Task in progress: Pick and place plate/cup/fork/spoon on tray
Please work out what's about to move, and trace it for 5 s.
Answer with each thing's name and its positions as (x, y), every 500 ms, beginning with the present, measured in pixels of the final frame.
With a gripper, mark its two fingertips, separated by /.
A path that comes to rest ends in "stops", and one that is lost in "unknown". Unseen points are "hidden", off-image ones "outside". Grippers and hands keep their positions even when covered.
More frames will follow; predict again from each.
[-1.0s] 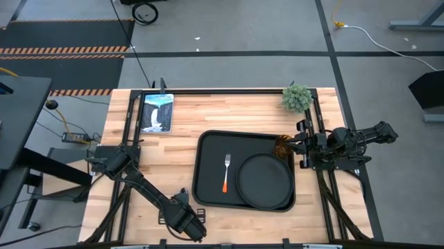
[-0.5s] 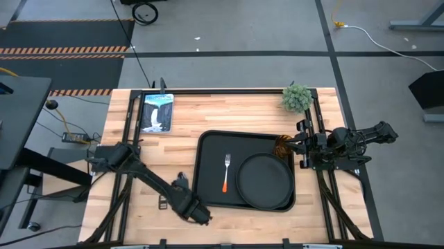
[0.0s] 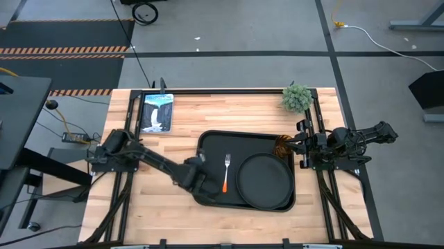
spoon with orange handle: (199, 174) (206, 169) (214, 165) stops
robot's left gripper: (198, 177)/(201, 178) (216, 168)/(218, 168) (213, 170)/(216, 171) (212, 160)/(218, 162) (245, 146)/(247, 153) (237, 145)/(236, 152) (210, 152)/(208, 159) (187, 147)/(187, 152) (168, 139)/(168, 142) (164, 144)/(164, 144) (171, 149)/(170, 149)

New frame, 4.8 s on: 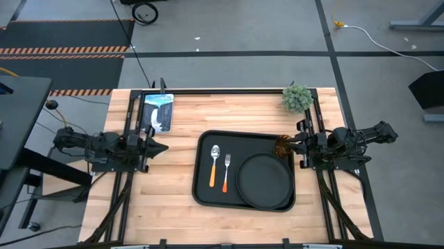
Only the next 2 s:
robot's right gripper: (286, 143)/(286, 141) (279, 152)/(279, 150) stops

